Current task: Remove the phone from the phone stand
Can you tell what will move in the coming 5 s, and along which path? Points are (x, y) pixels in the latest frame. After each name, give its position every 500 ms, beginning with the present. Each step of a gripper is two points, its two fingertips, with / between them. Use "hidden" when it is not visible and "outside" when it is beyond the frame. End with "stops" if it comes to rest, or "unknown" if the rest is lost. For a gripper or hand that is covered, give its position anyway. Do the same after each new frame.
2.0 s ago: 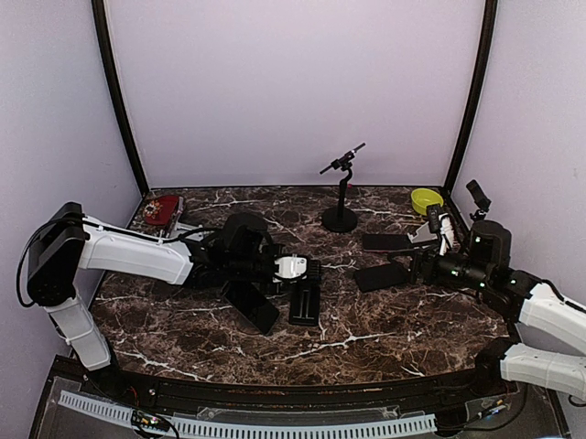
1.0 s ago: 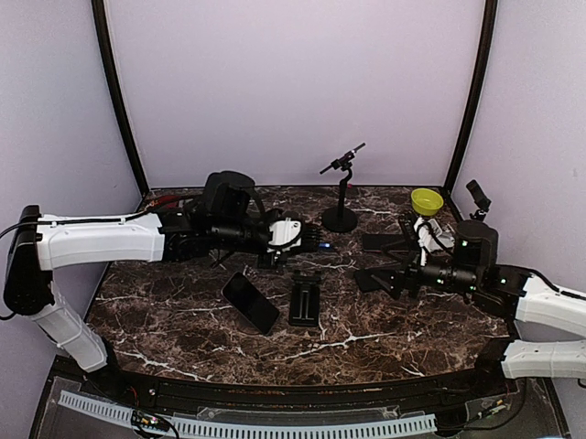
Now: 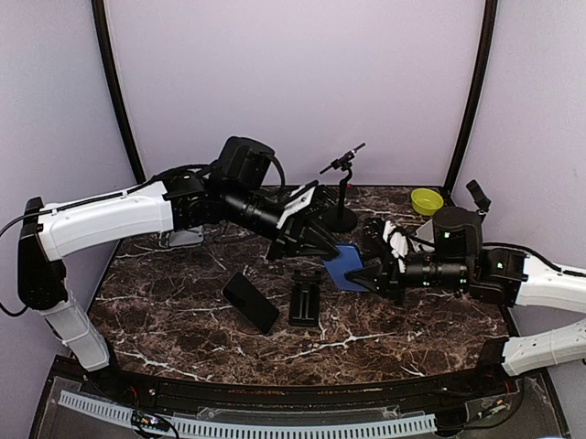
blue phone: (346, 267) (347, 263) (370, 230) (373, 226) (373, 225) (367, 228) (349, 237) (374, 273) (369, 309) hidden hidden
robot's left gripper: (339, 249)/(337, 254) (337, 226)/(332, 248) (336, 217)/(332, 237) (354, 228)/(350, 240) (359, 226)/(358, 228) (351, 228)/(351, 230) (337, 235)/(338, 236) (366, 270)/(367, 272) (381, 296)/(381, 299) (388, 307)/(389, 310) (392, 314)/(393, 322)
robot's right gripper: (346, 276)/(349, 265) (349, 268)/(350, 266) (372, 235)/(372, 233) (375, 229)/(376, 227) (376, 228)/(377, 226) (387, 229)/(401, 202) (422, 178)/(449, 171) (425, 174)/(460, 175) (426, 179)/(462, 180) (423, 180)/(458, 181) (418, 182)/(453, 182)

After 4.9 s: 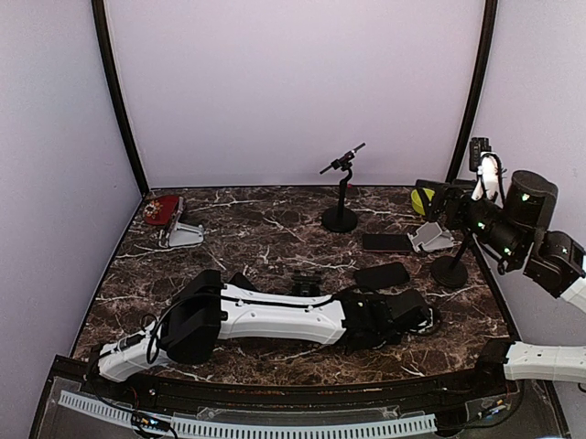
black folding phone stand: (305, 299) (305, 299) (305, 299) (305, 299) (305, 299) (305, 299) (305, 299) (305, 299) (307, 298) (318, 295) (325, 273)
robot's left gripper: (392, 312)/(393, 316) (395, 324)/(396, 348) (386, 307)/(394, 344) (336, 259)/(358, 295) (266, 208)/(301, 226) (249, 212)/(284, 226) (237, 212)/(273, 224) (233, 217)/(269, 228) (233, 214)/(269, 224) (234, 214)/(269, 224) (247, 213)/(279, 228)
robot's right gripper: (418, 182)/(454, 182) (415, 184)/(450, 184) (410, 186)/(444, 190) (396, 195)/(430, 202) (357, 219)/(395, 226) (319, 261)/(357, 263) (300, 284)/(331, 286) (287, 292)/(315, 293) (298, 291)/(312, 291) (309, 289)/(318, 287) (318, 265)/(326, 261)

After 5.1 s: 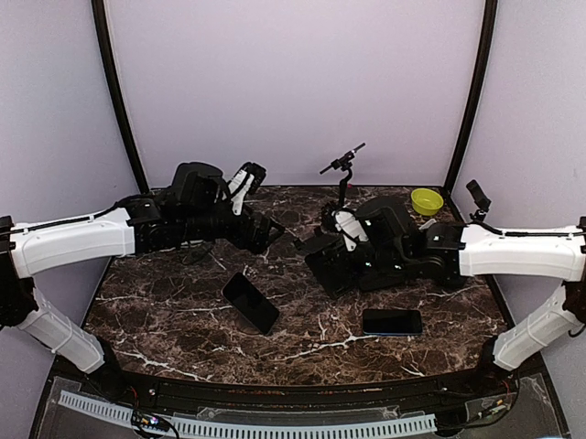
black folding phone stand: (327, 265) (331, 282) (327, 304) (325, 310) (325, 311) (332, 302) (340, 294) (363, 291) (408, 297) (431, 302) (445, 310)
robot's left gripper: (253, 212)/(283, 230) (273, 228)/(279, 267) (308, 268)/(299, 319) (322, 278)/(311, 327) (324, 285)/(315, 322) (325, 281)/(318, 318) (316, 262)/(315, 295) (354, 271)/(358, 300) (402, 283)/(410, 311) (432, 292)/(440, 318) (442, 299)/(450, 324)
robot's right gripper: (323, 260)/(331, 255) (334, 283)/(339, 274) (334, 309)/(335, 300) (331, 317)/(331, 306) (331, 317)/(331, 306) (331, 317)/(337, 279) (354, 281)/(364, 235) (362, 229)/(382, 194) (382, 206)/(404, 175) (389, 203)/(412, 174) (392, 206)/(415, 176)

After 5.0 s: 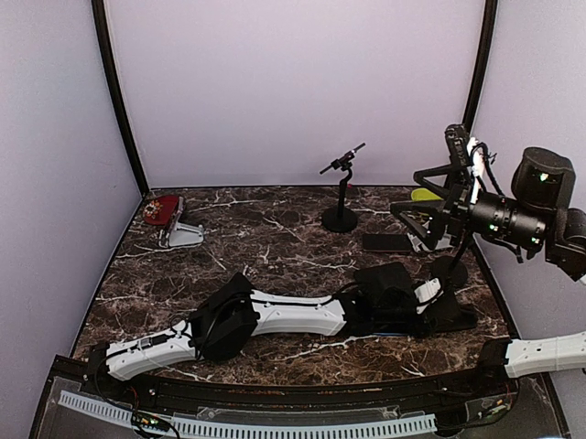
robot's left gripper: (442, 300)/(450, 324) (444, 301)/(453, 325) (447, 295)/(458, 322) (444, 294)/(457, 327) (428, 265)/(446, 300) (339, 226)/(366, 253) (273, 217)/(303, 234) (224, 226)/(253, 230) (195, 236)/(224, 229) (190, 236)/(218, 229) (190, 238)/(219, 231)
robot's right gripper: (392, 206)/(415, 176) (392, 206)/(415, 176) (388, 208)/(411, 178) (385, 210)/(408, 180) (387, 195)/(409, 166) (366, 195)/(390, 168) (331, 226)/(352, 200) (306, 261)/(325, 236) (266, 302)/(287, 275) (243, 313)/(264, 285) (240, 323)/(259, 294)

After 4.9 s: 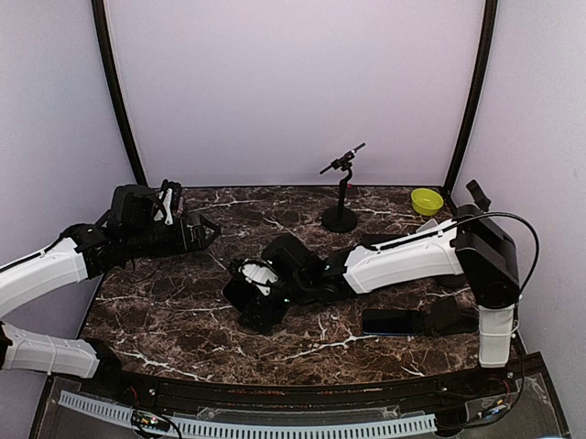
black phone: (251, 303) (251, 303) (251, 303) (257, 285) (272, 265) (291, 266) (296, 264) (298, 263) (300, 263) (301, 262) (296, 261)
small gray phone stand: (257, 314) (257, 314) (257, 314) (257, 314) (257, 314) (257, 314) (257, 314) (257, 314) (214, 288) (166, 260) (154, 262)
robot's left gripper: (190, 238)/(219, 230) (190, 240)/(218, 233) (188, 241)/(216, 234) (185, 242)/(214, 236) (200, 248)/(219, 247) (223, 277)/(235, 275) (241, 299)/(252, 299) (248, 298)/(248, 298) (206, 270)/(206, 270) (156, 241)/(156, 241) (146, 246)/(146, 246)
robot's right gripper: (240, 323)/(259, 294) (243, 322)/(260, 297) (244, 321)/(258, 299) (241, 313)/(256, 290) (254, 287)/(271, 265) (276, 287)/(292, 267) (279, 284)/(296, 264) (281, 285)/(297, 265) (283, 284)/(299, 265) (284, 283)/(300, 263) (277, 283)/(292, 263)

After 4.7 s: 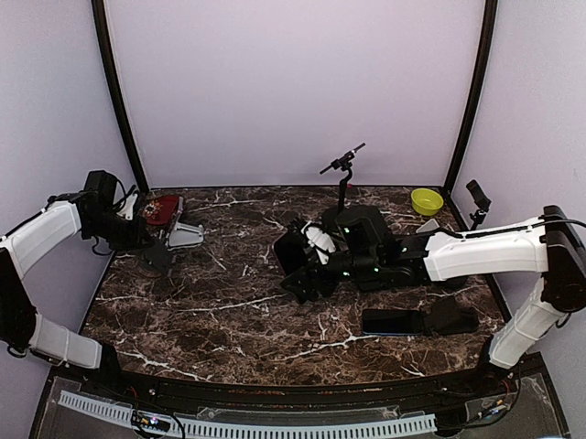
black phone: (301, 262) (293, 261) (284, 259) (279, 257) (265, 254) (245, 259) (229, 270) (234, 273) (233, 272) (234, 272) (223, 273)
small gray phone stand: (157, 258) (153, 264) (152, 268) (151, 274) stops
robot's left gripper: (152, 243)/(152, 243) (147, 249)/(148, 249) (147, 251)/(147, 250) (145, 260)/(147, 259) (126, 260)/(149, 254) (117, 231)/(144, 223) (144, 234)/(158, 226) (193, 255)/(199, 251) (205, 263)/(211, 260) (216, 262)/(216, 261) (209, 271)/(210, 270)
robot's right gripper: (283, 284)/(299, 264) (276, 286)/(291, 266) (267, 283)/(280, 263) (263, 281)/(276, 261) (254, 280)/(266, 259) (231, 273)/(243, 252) (227, 287)/(238, 265) (231, 292)/(242, 270) (230, 291)/(242, 269) (233, 291)/(244, 268) (229, 292)/(244, 259)

